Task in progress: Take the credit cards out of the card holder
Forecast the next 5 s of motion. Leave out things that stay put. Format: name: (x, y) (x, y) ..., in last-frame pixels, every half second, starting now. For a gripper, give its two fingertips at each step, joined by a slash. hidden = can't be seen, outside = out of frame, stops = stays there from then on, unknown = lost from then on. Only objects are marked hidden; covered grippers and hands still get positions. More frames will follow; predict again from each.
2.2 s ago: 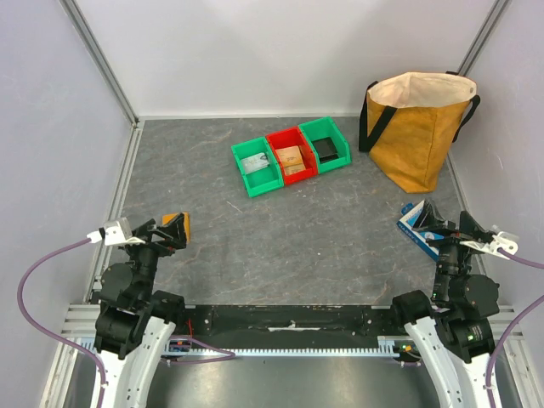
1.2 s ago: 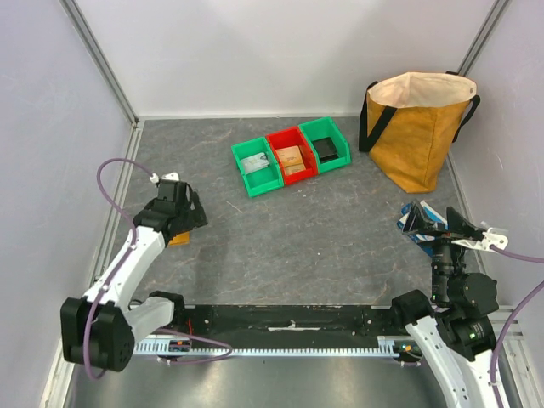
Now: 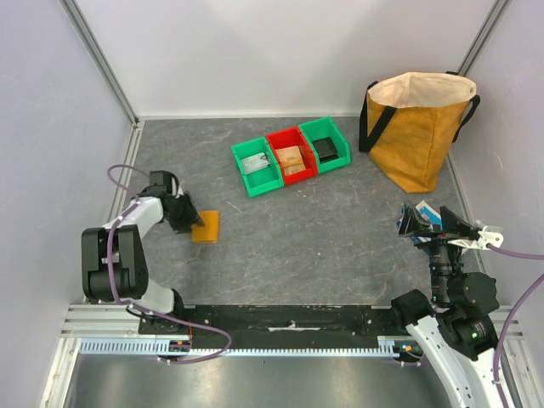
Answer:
orange card holder: (205, 227) (254, 242) (281, 252) (284, 251) (285, 250) (283, 249) (278, 250) (278, 253) (281, 256) stops
robot's left gripper: (194, 230)/(203, 225) (243, 245)/(252, 241) (269, 252)/(280, 246) (268, 257)/(277, 252) (277, 262)/(282, 259) (278, 262)/(280, 261) (275, 265)/(276, 264) (274, 264)/(274, 264) (263, 253)/(271, 250) (266, 250)/(280, 249) (268, 255)/(281, 257)
robot's right gripper: (407, 200)/(439, 203) (385, 195)/(416, 196) (331, 216)/(354, 215) (305, 242)/(320, 247) (292, 250)/(304, 254) (287, 247)/(297, 249) (282, 247)/(294, 248) (284, 247)/(285, 247) (291, 252)/(291, 252) stops

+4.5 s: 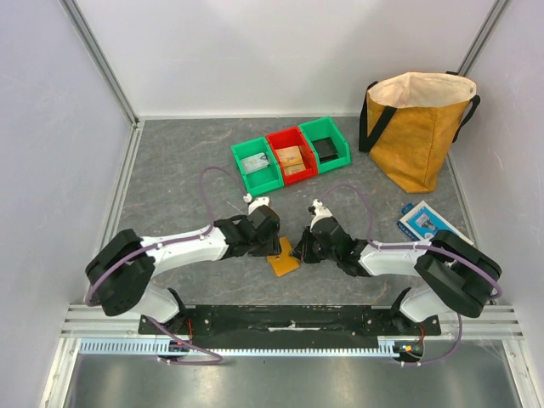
orange card holder: (282, 257) (283, 257) (283, 257) (283, 257) (283, 256) (284, 257) (285, 260) (286, 261) (279, 247) (281, 243) (280, 241)
robot's left gripper: (266, 250)/(280, 249) (268, 255)/(281, 257) (272, 254)/(285, 257) (275, 255)/(283, 258) (278, 254)/(278, 254) (257, 255)/(257, 255) (259, 257)/(259, 257) (260, 258)/(260, 258) (260, 257)/(260, 257) (255, 256)/(255, 256) (249, 253)/(249, 253)
robot's right gripper: (293, 253)/(293, 253) (294, 254)/(294, 254) (293, 254)/(293, 254) (294, 254)/(294, 254) (293, 254)/(293, 254) (296, 254)/(296, 254) (284, 255)/(308, 247) (275, 266)/(299, 252) (287, 256)/(310, 242) (314, 228)/(329, 223) (301, 227)/(319, 219)

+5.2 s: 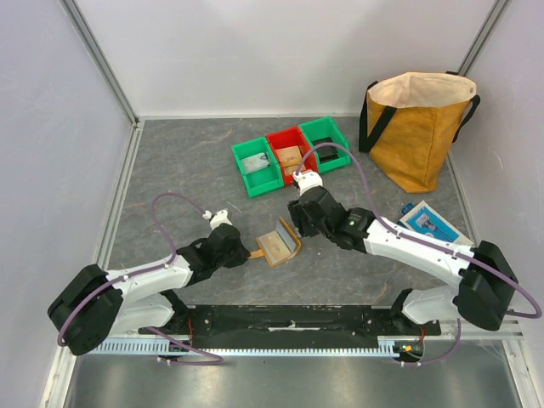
robot's left gripper: (248, 253)/(248, 253) (247, 254)/(247, 254) (247, 254)/(247, 254) (245, 252)/(245, 252) (239, 252)/(241, 252) (239, 234)/(250, 231) (258, 243)/(266, 241) (260, 251)/(264, 250) stops
robot's right gripper: (295, 224)/(311, 217) (268, 240)/(285, 228) (267, 250)/(287, 235) (299, 234)/(299, 234) (298, 239)/(298, 239) (296, 240)/(296, 240) (295, 241)/(295, 241) (298, 238)/(304, 236) (273, 242)/(283, 236) (280, 251)/(284, 248) (284, 248)/(284, 248)

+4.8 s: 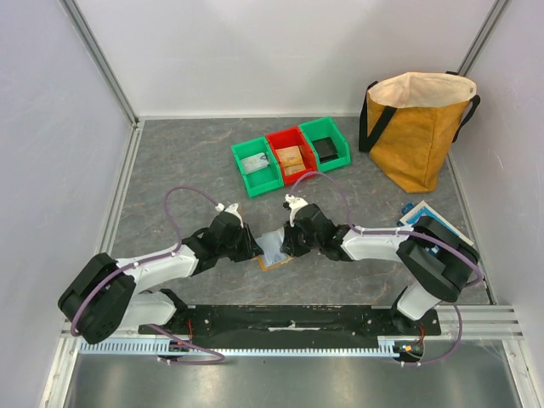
robot's left gripper: (259, 252)/(262, 252) (260, 251)/(263, 250) (262, 244)/(268, 242) (267, 248)/(276, 244) (266, 253)/(275, 249) (271, 251)/(279, 247) (283, 241)/(291, 237) (297, 237)/(305, 234) (299, 224)/(308, 222) (274, 205)/(284, 203) (249, 242)/(259, 241)
robot's right gripper: (283, 249)/(284, 248) (282, 248)/(282, 248) (282, 248)/(282, 248) (283, 248)/(283, 248) (283, 248)/(283, 248) (286, 249)/(290, 248) (301, 234)/(307, 233) (305, 236)/(310, 235) (296, 247)/(299, 246) (280, 242)/(283, 240) (278, 241)/(282, 240)

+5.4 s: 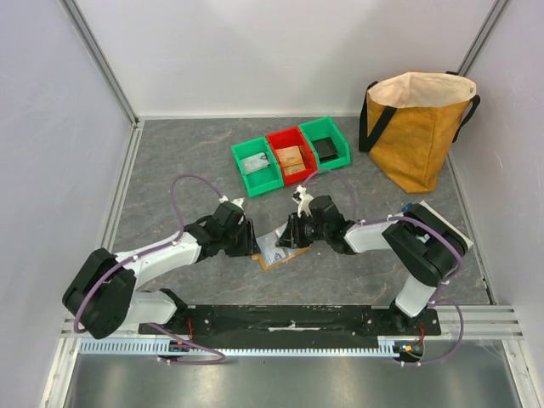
orange card holder: (280, 246) (284, 244) (286, 243) (286, 243) (286, 243) (288, 244) (293, 247) stops
silver credit card: (272, 249) (274, 248) (277, 247) (277, 247) (277, 247) (278, 247) (284, 247) (285, 247) (288, 246) stops
robot's left gripper: (250, 252)/(259, 251) (255, 252)/(262, 251) (259, 249)/(263, 248) (244, 242)/(255, 241) (270, 239)/(276, 238) (271, 249)/(271, 249) (275, 247)/(275, 247) (276, 246)/(276, 246) (275, 246)/(275, 246) (276, 245)/(276, 245) (272, 247)/(275, 246)
robot's right gripper: (277, 245)/(280, 244) (277, 244)/(279, 243) (283, 242)/(286, 241) (283, 243)/(288, 242) (283, 243)/(288, 242) (284, 244)/(288, 243) (289, 247)/(292, 246) (292, 249)/(293, 249) (293, 248)/(293, 248) (300, 246)/(300, 246) (299, 246)/(301, 247)

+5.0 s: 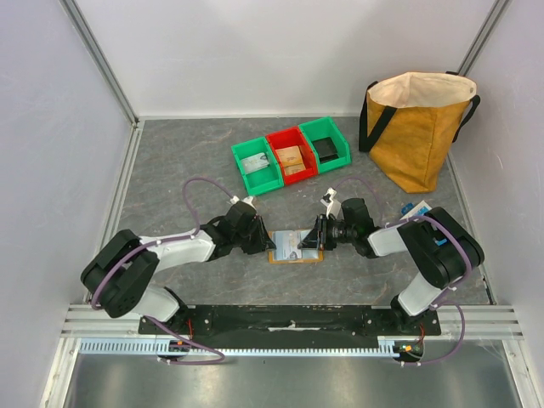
silver credit card: (292, 245) (292, 245) (295, 245) (307, 242) (307, 223) (299, 219) (292, 226) (290, 232) (277, 208) (248, 167) (252, 158)
robot's left gripper: (272, 247)/(275, 247) (280, 244)/(281, 244) (282, 246)/(282, 246) (282, 246)/(282, 246) (267, 218)/(283, 220) (266, 194)/(280, 217) (282, 212)/(285, 230) (286, 226)/(286, 226) (276, 206)/(276, 206) (243, 163)/(243, 163) (250, 150)/(250, 150)
robot's right gripper: (299, 246)/(301, 247) (298, 246)/(301, 246) (298, 246)/(299, 246) (310, 242)/(310, 242) (317, 228)/(317, 228) (303, 218)/(303, 218) (295, 228)/(295, 228) (294, 230)/(294, 230) (294, 225)/(305, 206) (312, 215)/(334, 202) (314, 217)/(337, 204)

